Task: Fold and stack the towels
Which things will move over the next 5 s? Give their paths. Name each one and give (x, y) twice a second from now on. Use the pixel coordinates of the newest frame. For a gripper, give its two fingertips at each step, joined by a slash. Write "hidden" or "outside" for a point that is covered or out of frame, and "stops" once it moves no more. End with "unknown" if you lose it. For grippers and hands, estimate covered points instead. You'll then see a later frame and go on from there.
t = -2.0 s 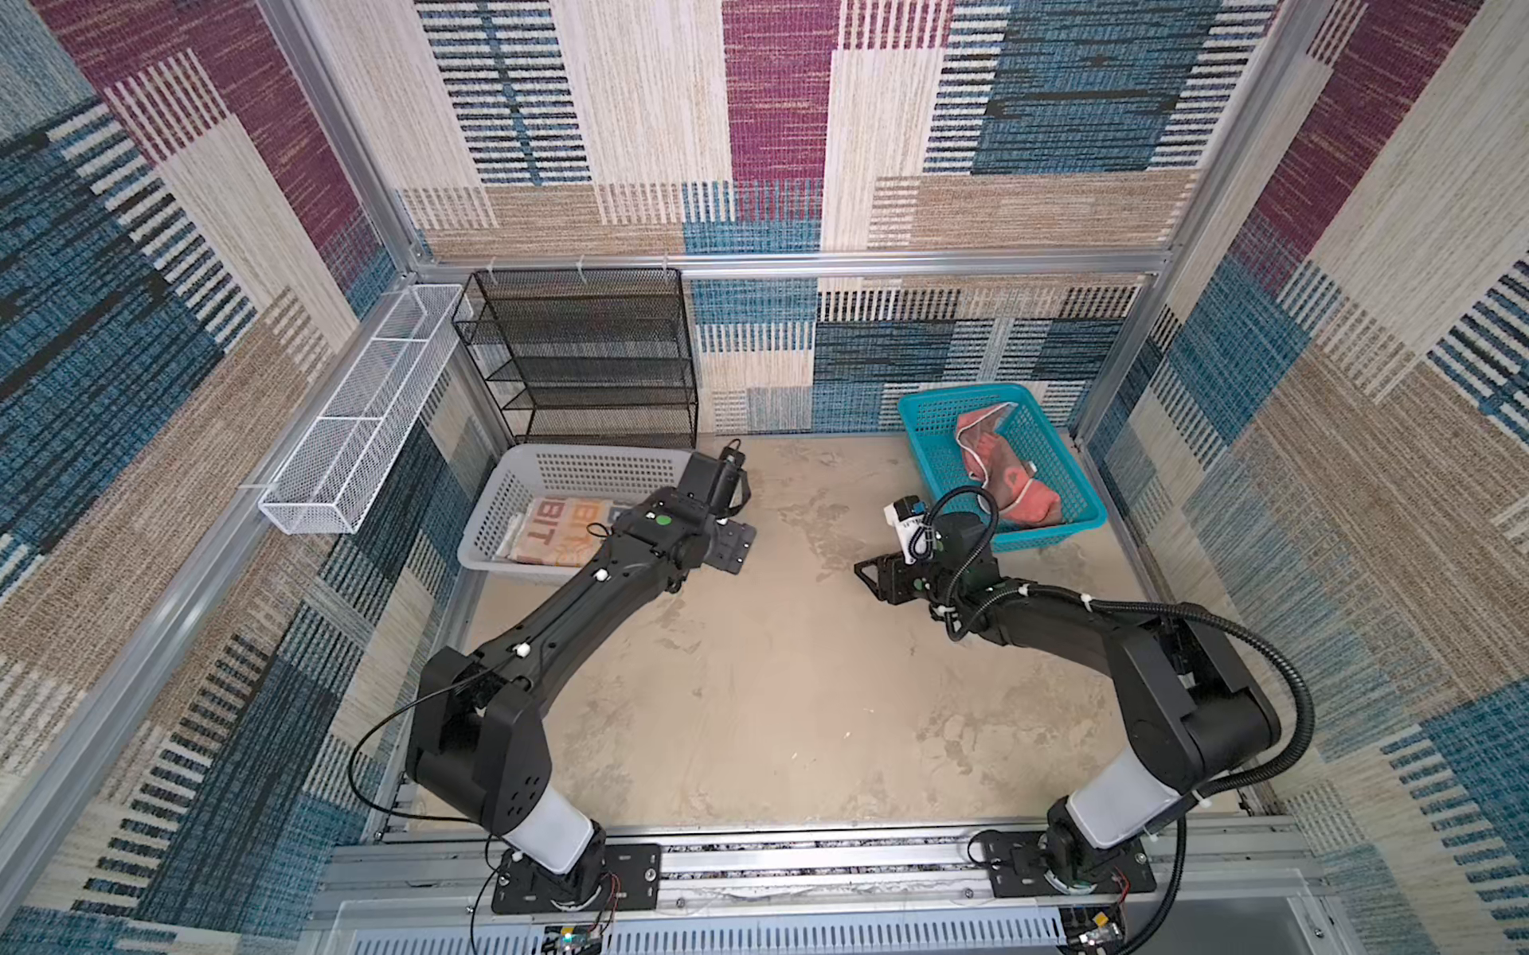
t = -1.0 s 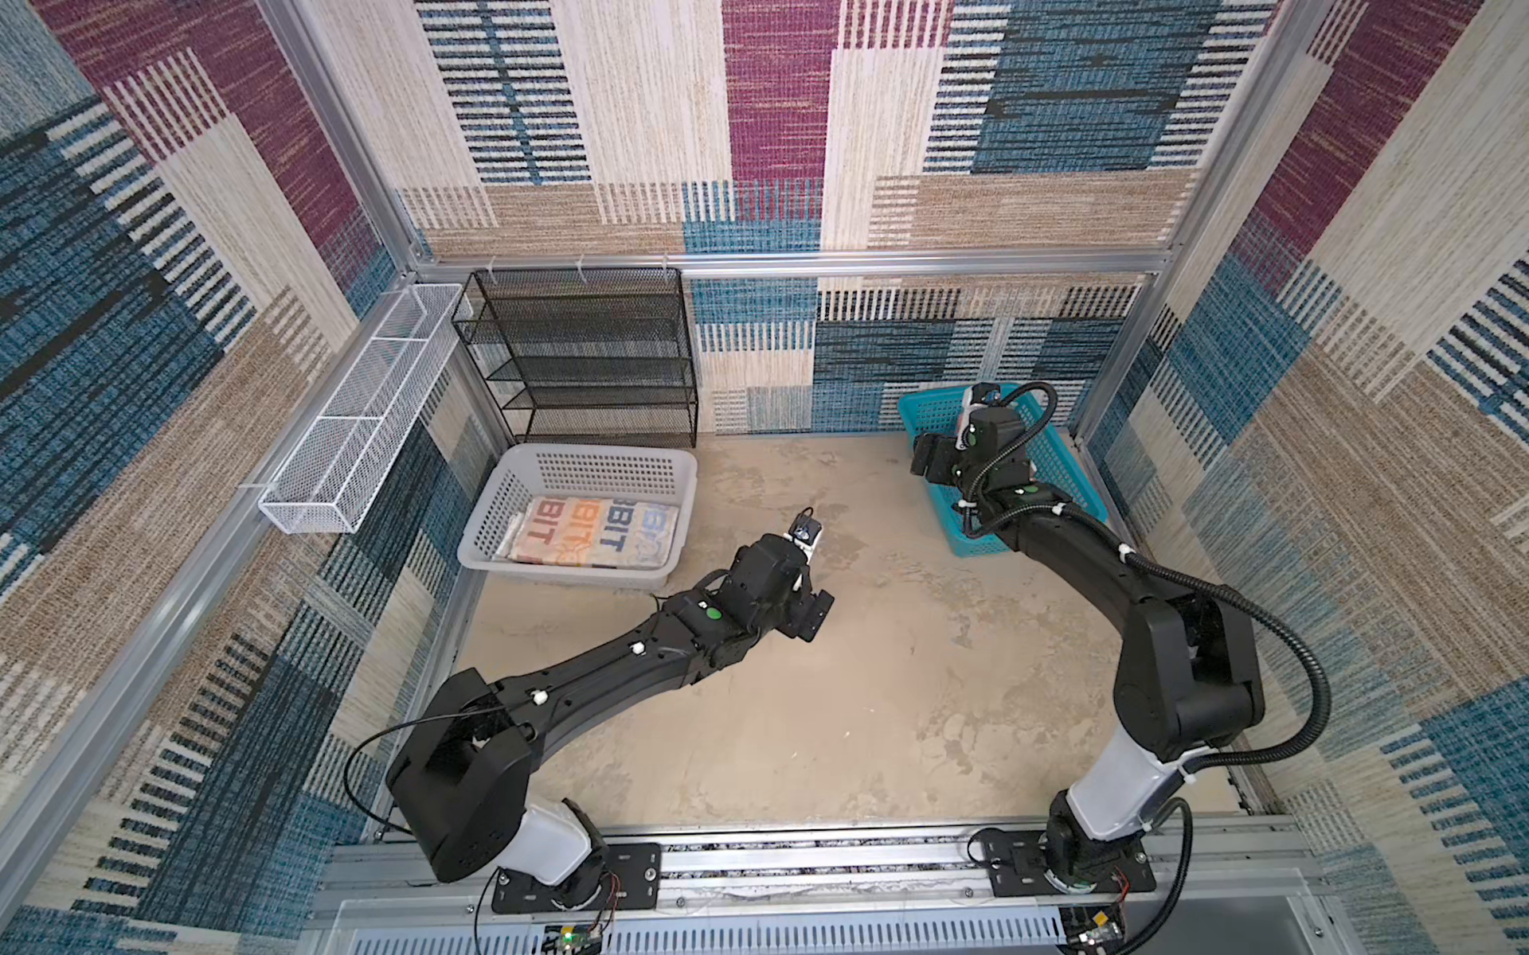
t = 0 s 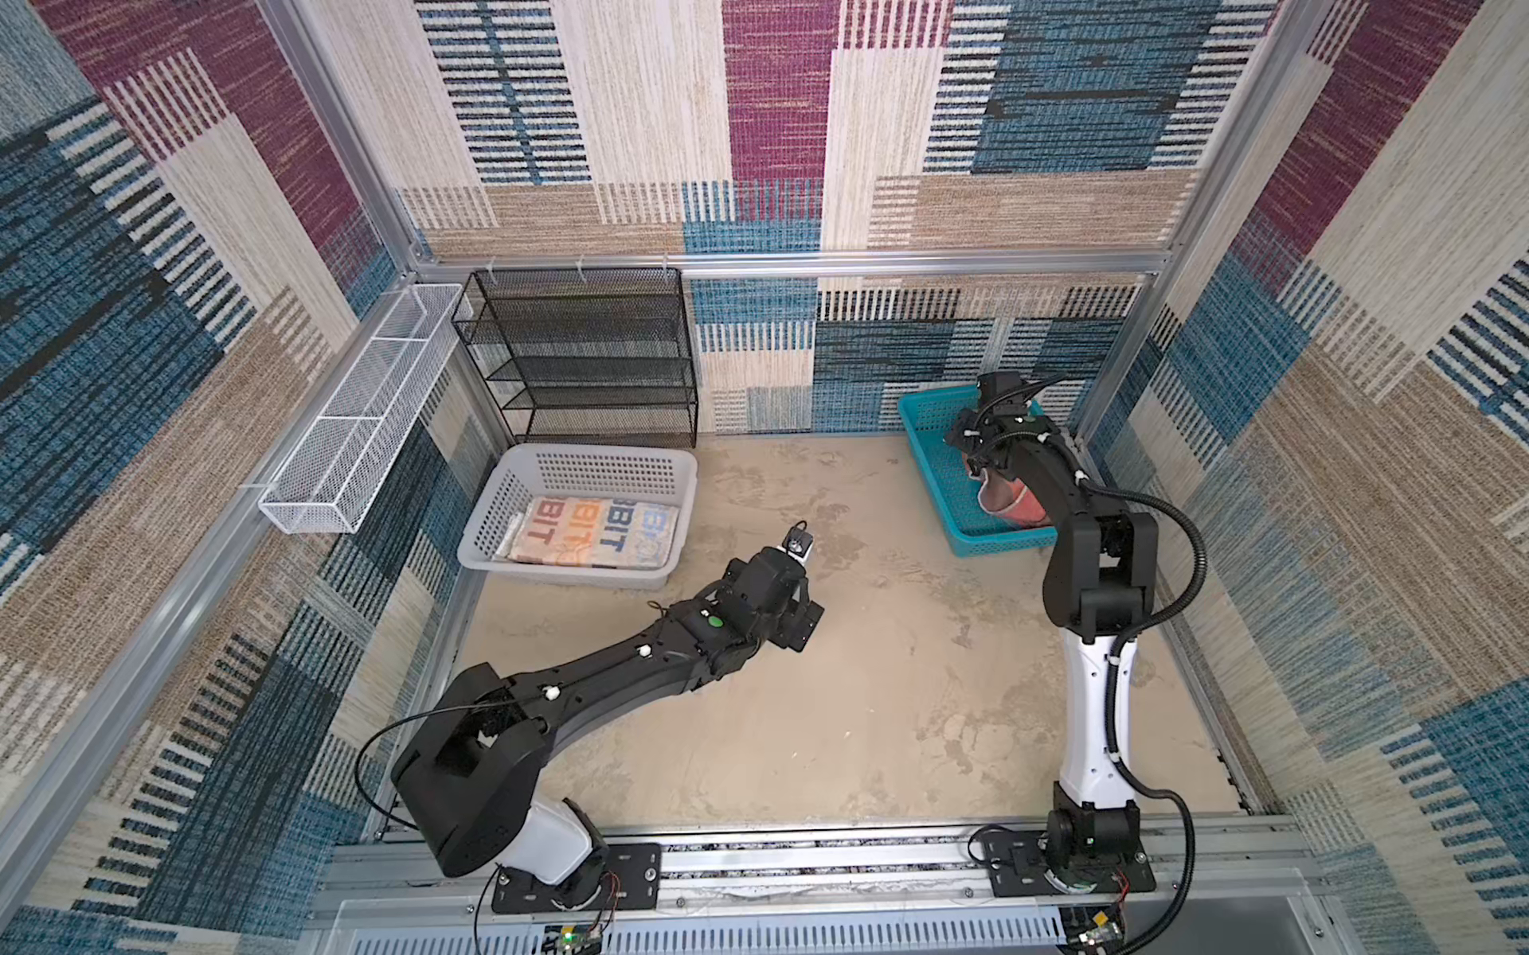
red and brown bear towel: (1003, 473) (1003, 473) (1003, 473) (1001, 472) (963, 445) (897, 457) (813, 553) (824, 575) stops
robot's left gripper: (754, 575)/(809, 606) (754, 578)/(808, 610) (751, 580)/(804, 612) (745, 581)/(800, 612) (738, 580)/(796, 608) (713, 578)/(776, 603) (702, 581)/(766, 604) (712, 588)/(773, 612) (725, 595)/(783, 621) (717, 585)/(775, 609) (688, 596)/(747, 613)
robot's right gripper: (961, 433)/(1004, 458) (956, 450)/(988, 473) (968, 469)/(969, 470) (984, 416)/(984, 416) (983, 357)/(984, 357) (897, 359)/(898, 359) (835, 486)/(835, 486) (878, 585)/(891, 584) (869, 540)/(896, 527) (846, 515)/(870, 490) (839, 539)/(857, 509)

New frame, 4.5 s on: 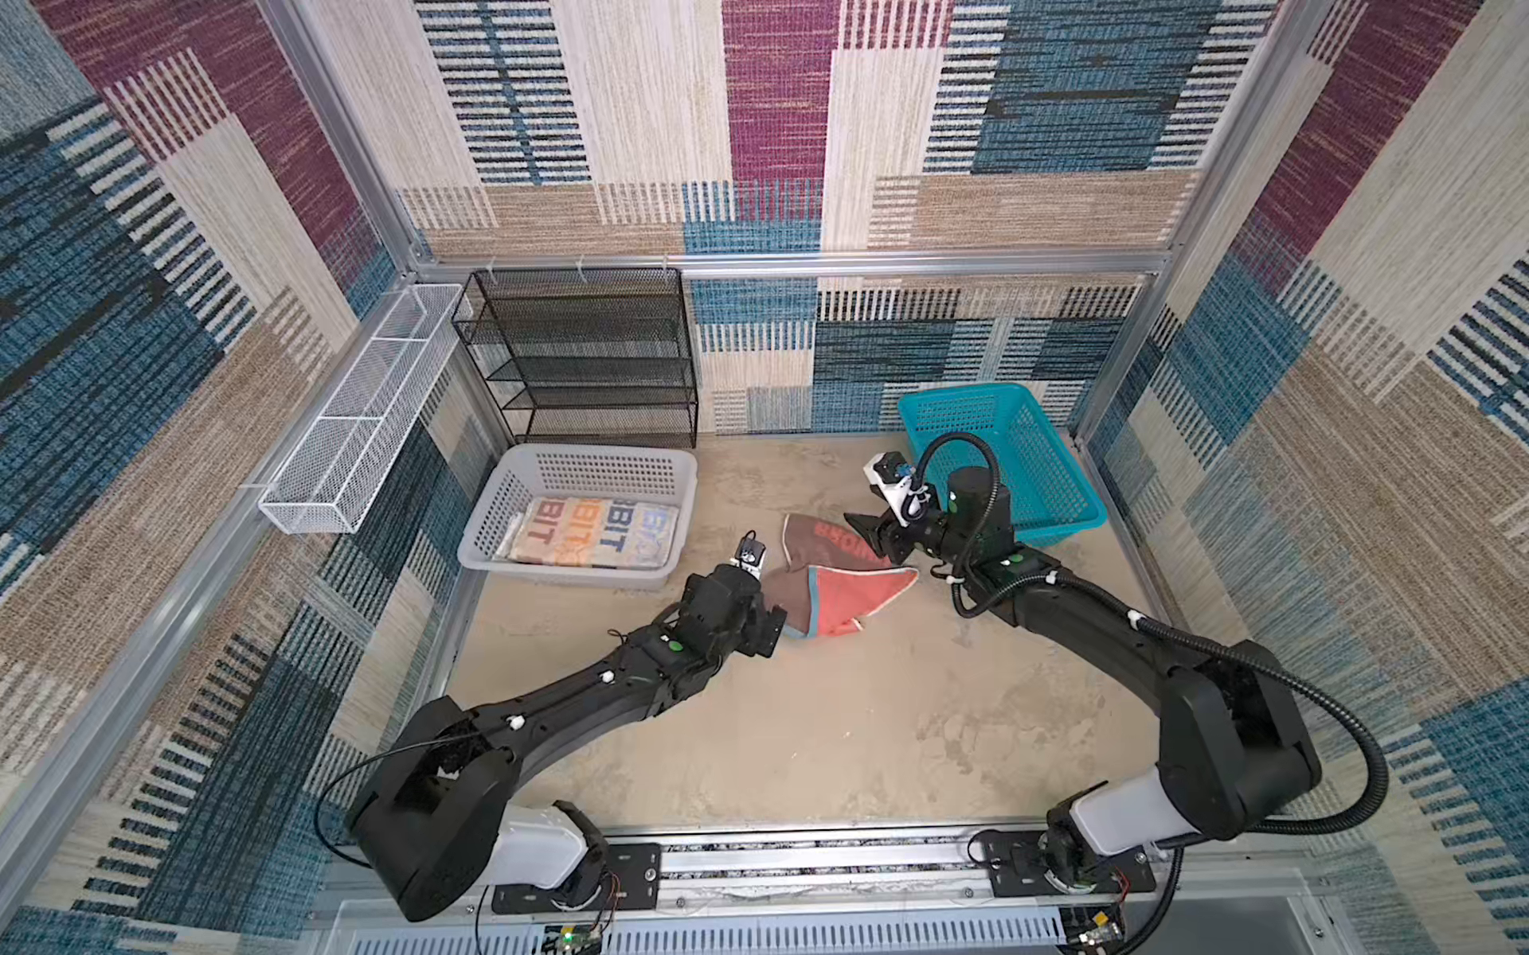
robot's left gripper: (717, 585)/(775, 609) (688, 596)/(747, 613) (675, 600)/(734, 614) (677, 604)/(735, 617) (683, 587)/(742, 600) (687, 572)/(743, 599) (718, 563)/(760, 608) (756, 548)/(787, 596) (769, 565)/(789, 606) (784, 579)/(786, 582) (755, 525)/(758, 527)
robot's right gripper: (846, 515)/(870, 490) (839, 539)/(857, 509) (813, 574)/(823, 544) (812, 584)/(816, 571) (820, 562)/(821, 561) (820, 535)/(821, 534) (828, 518)/(829, 517) (837, 503)/(838, 502) (861, 489)/(862, 488) (866, 487)/(867, 486) (892, 481)/(893, 480)

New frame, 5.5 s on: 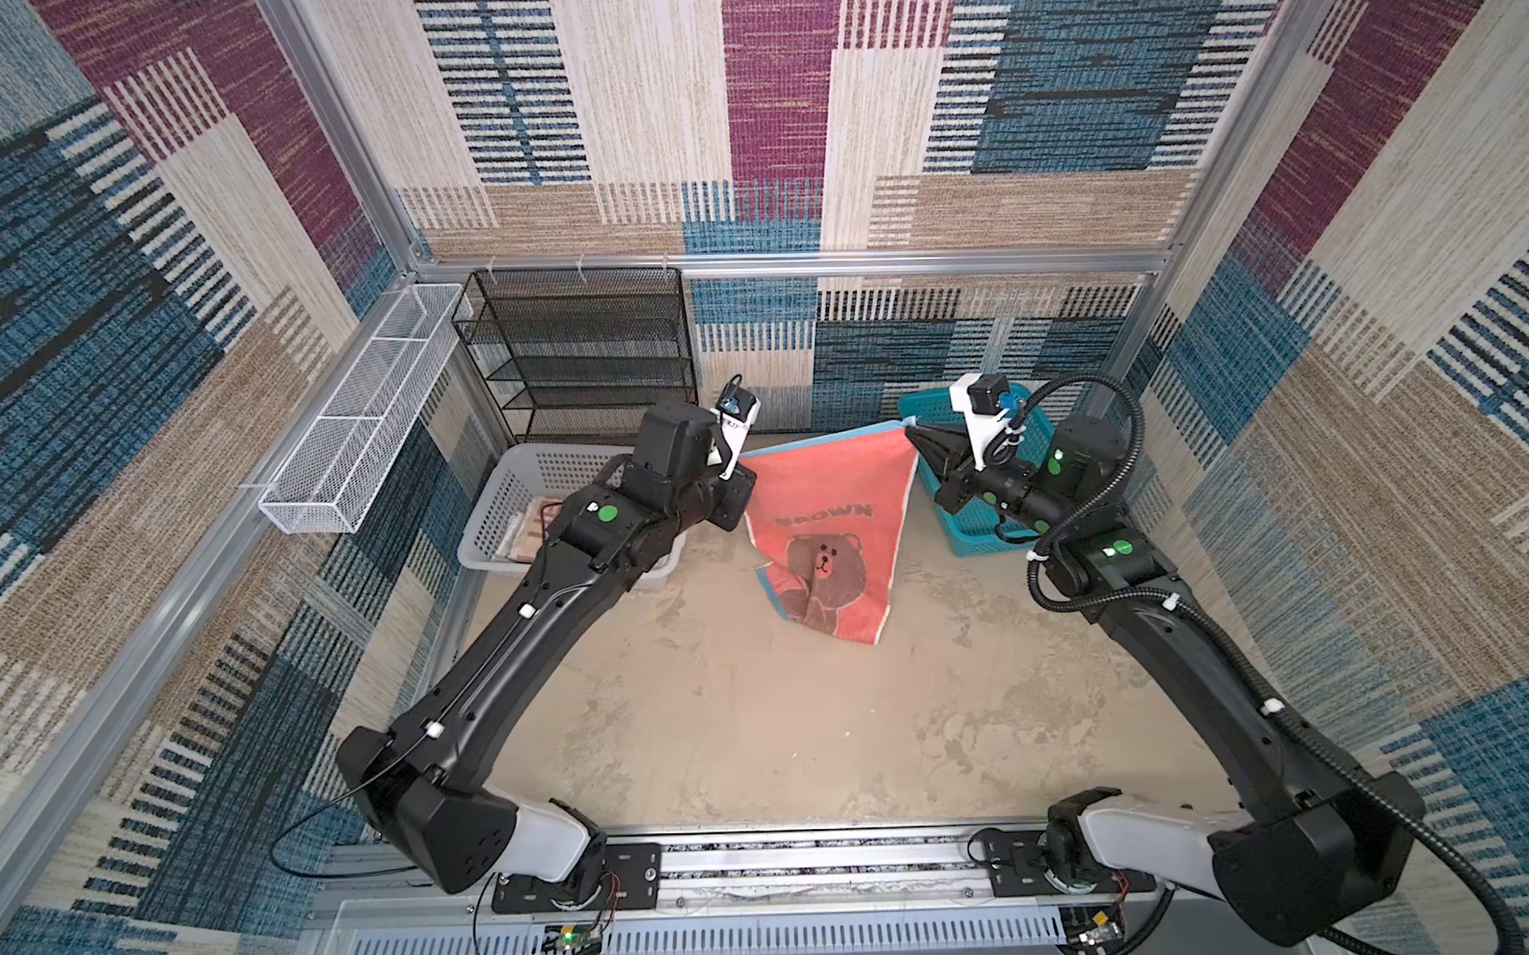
red and brown bear towel: (829, 528) (819, 535) (815, 585) (810, 570) (807, 571) (807, 584) (807, 598) (807, 613) stops
robot's left gripper: (732, 465)/(735, 467) (713, 470)/(717, 471) (704, 502)/(707, 504) (714, 464)/(717, 465) (730, 477)/(733, 478) (737, 481)/(740, 481) (734, 514)/(737, 515) (733, 562)/(735, 563) (737, 616)/(739, 617) (725, 646)/(740, 653) (701, 657)/(729, 668)
robot's right gripper: (911, 428)/(912, 427) (931, 444)/(932, 442) (943, 462)/(944, 460) (908, 437)/(909, 436) (888, 460)/(889, 459) (887, 480)/(888, 479) (894, 523)/(895, 523) (893, 591)/(894, 590) (883, 652)/(884, 652) (878, 686)/(885, 683) (887, 649)/(904, 644)

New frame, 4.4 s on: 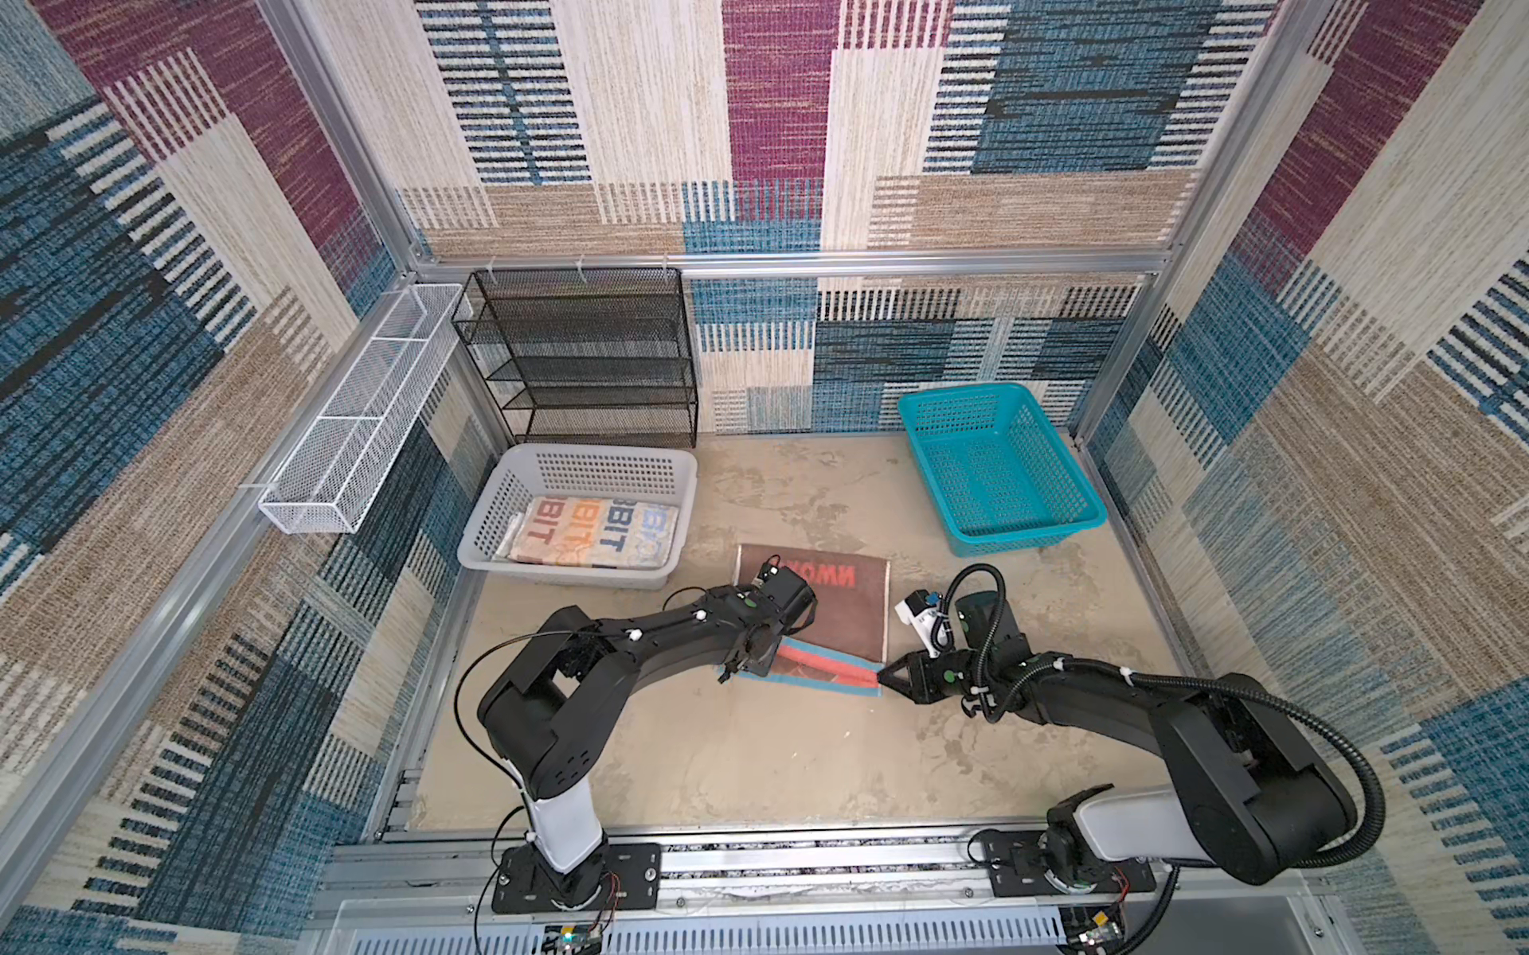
red and brown bear towel: (810, 618) (808, 621) (806, 624) (805, 626) (805, 626) (805, 625) (805, 623) (805, 608) (805, 581) (805, 588) (805, 603)
robot's left gripper: (730, 642)/(739, 646) (707, 656)/(732, 667) (679, 629)/(732, 642) (698, 558)/(746, 565) (707, 535)/(750, 541) (727, 543)/(749, 546) (742, 546)/(744, 546) (740, 528)/(741, 528) (731, 497)/(733, 497) (723, 539)/(724, 539) (717, 584)/(719, 584)
robot's right gripper: (878, 679)/(884, 678) (883, 662)/(898, 656) (886, 613)/(910, 610) (880, 568)/(904, 568) (872, 566)/(894, 565) (869, 562)/(888, 562) (877, 561)/(878, 561) (876, 545)/(877, 545) (880, 515)/(880, 515) (871, 570)/(871, 570) (871, 622)/(871, 622)

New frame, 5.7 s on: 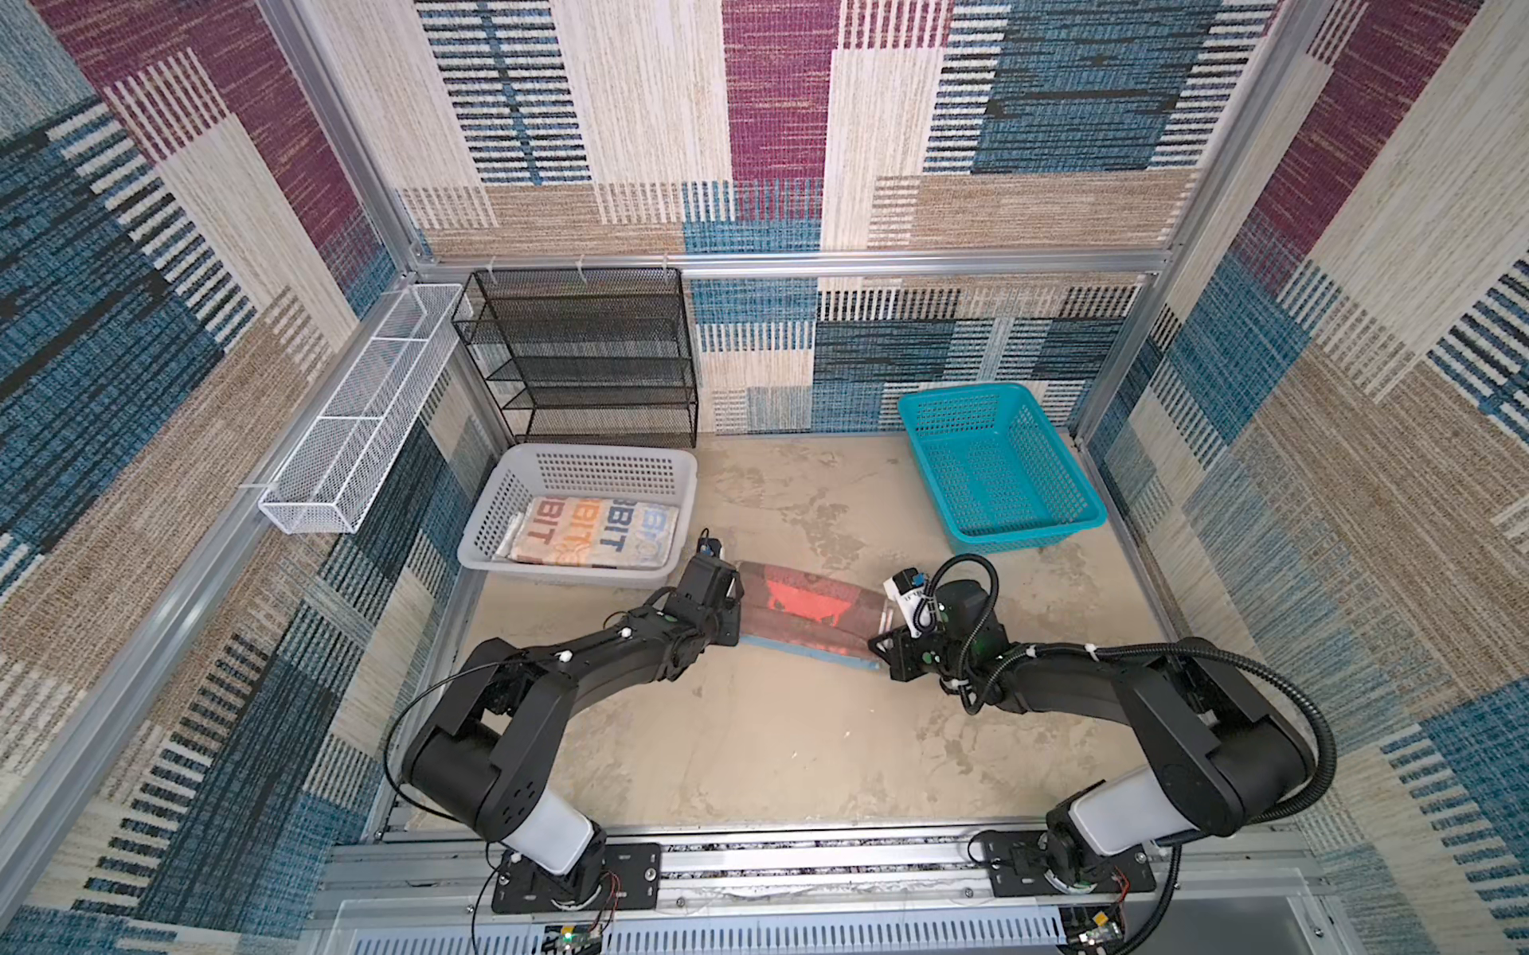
red and brown bear towel: (807, 614) (807, 616) (807, 616) (807, 617) (806, 620) (805, 613) (782, 584) (704, 547) (664, 510) (627, 516) (596, 524)
robot's left gripper: (715, 611)/(719, 611) (693, 592)/(750, 595) (709, 600)/(763, 605) (712, 606)/(766, 610) (735, 601)/(775, 603) (768, 608)/(772, 608) (739, 556)/(744, 557) (664, 499)/(669, 501) (602, 473)/(607, 474) (563, 479)/(568, 480) (545, 492)/(550, 493)
robot's right gripper: (870, 645)/(871, 645) (864, 617)/(885, 611) (861, 633)/(880, 630) (866, 661)/(871, 660) (867, 672)/(871, 671) (863, 667)/(871, 666) (868, 623)/(899, 618) (863, 603)/(896, 595) stops

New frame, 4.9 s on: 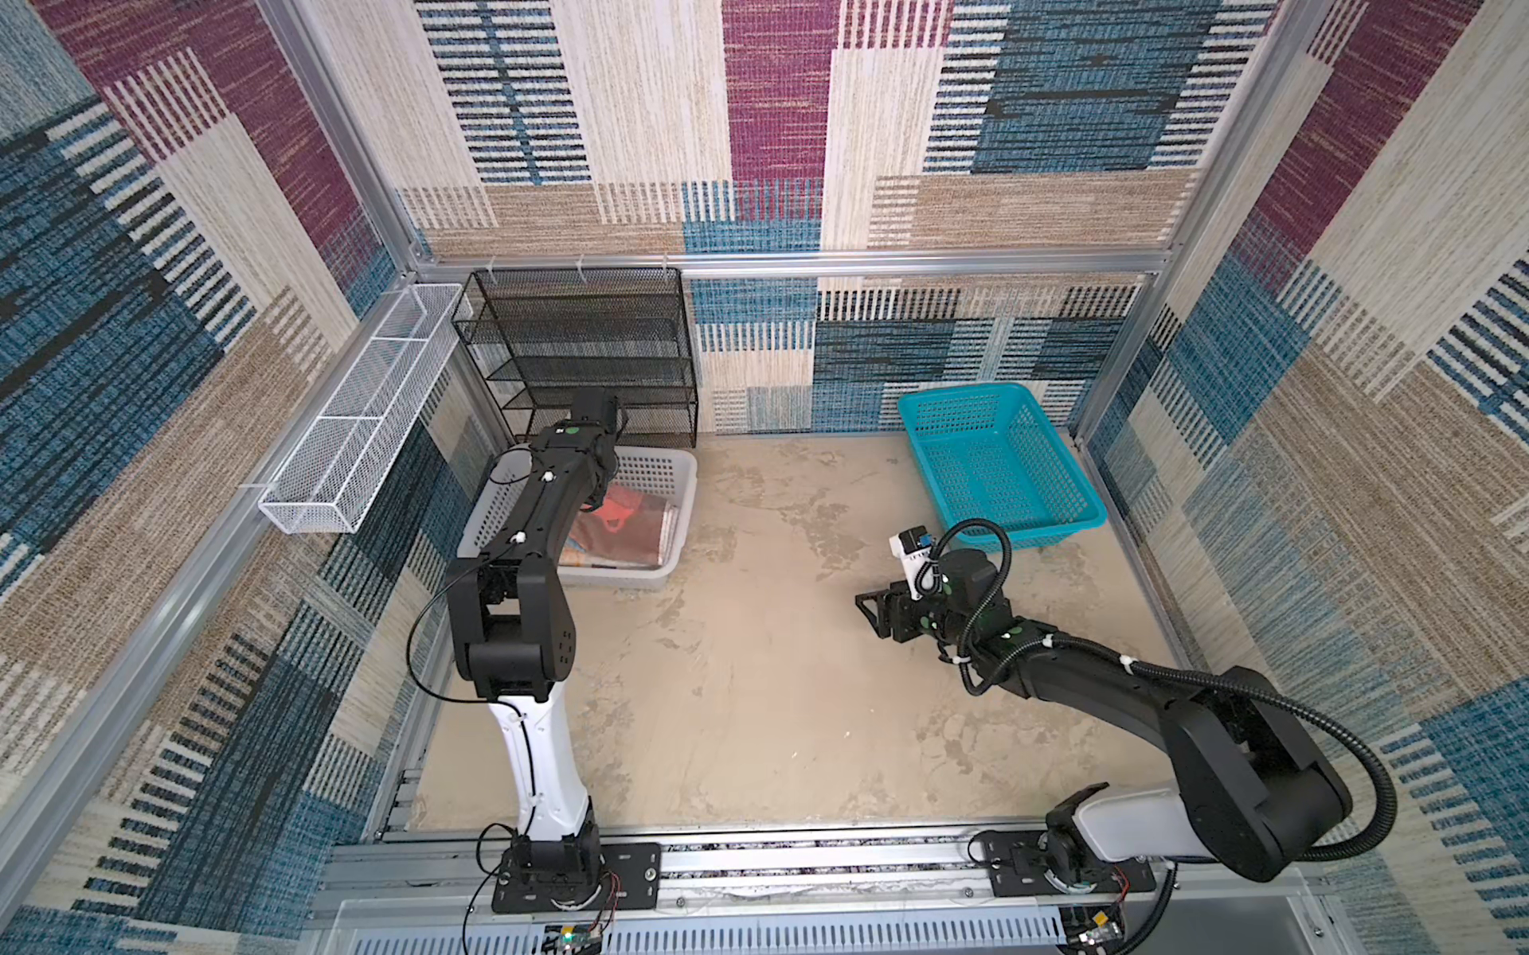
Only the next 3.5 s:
robot's left gripper: (549, 490)/(553, 491) (526, 506)/(564, 515) (523, 497)/(586, 501) (570, 534)/(636, 539) (577, 580)/(645, 582) (563, 602)/(627, 597) (575, 585)/(635, 582) (575, 579)/(636, 576)
robot's right gripper: (857, 601)/(889, 589) (856, 602)/(888, 591) (861, 594)/(896, 582) (897, 560)/(950, 550) (965, 546)/(1028, 550) (1000, 559)/(1063, 569) (986, 550)/(1047, 552) (978, 558)/(1038, 555)

